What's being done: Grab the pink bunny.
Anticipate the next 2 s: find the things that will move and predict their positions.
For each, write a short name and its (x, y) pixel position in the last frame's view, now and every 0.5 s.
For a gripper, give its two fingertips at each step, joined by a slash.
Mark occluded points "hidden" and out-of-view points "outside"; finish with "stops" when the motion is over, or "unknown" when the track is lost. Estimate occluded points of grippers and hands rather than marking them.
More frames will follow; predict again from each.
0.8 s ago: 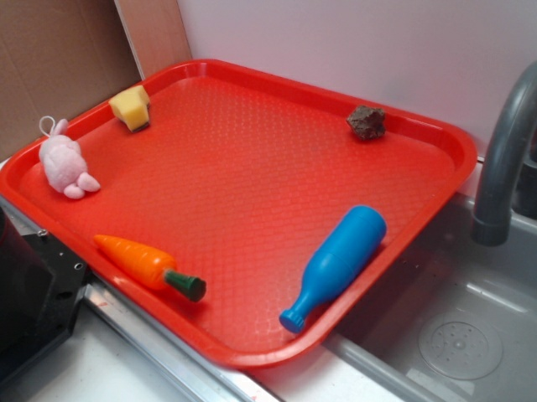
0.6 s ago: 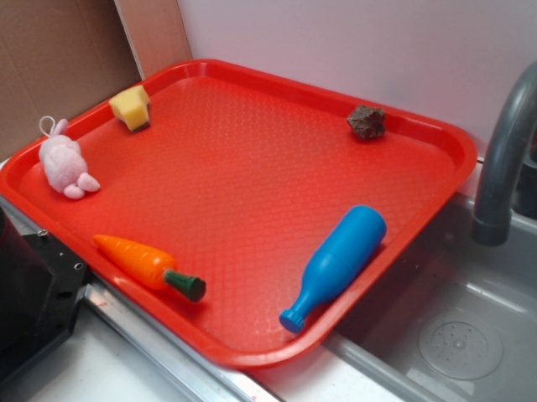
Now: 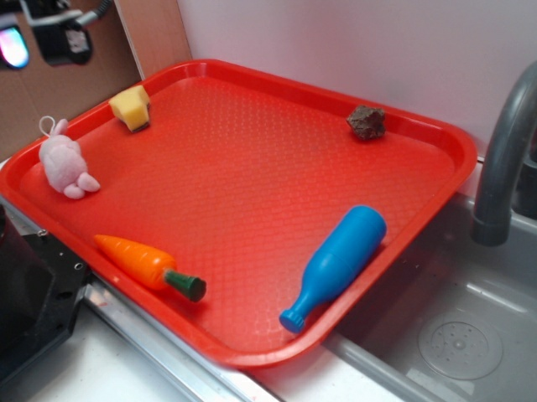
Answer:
pink plush bunny: (65, 163) (65, 163) (63, 164) (68, 140) (59, 74)
robot's right gripper: (21, 68)/(74, 66) (33, 157)/(91, 142) (54, 179)/(104, 169) (66, 154)/(109, 145) (58, 93)/(105, 84)

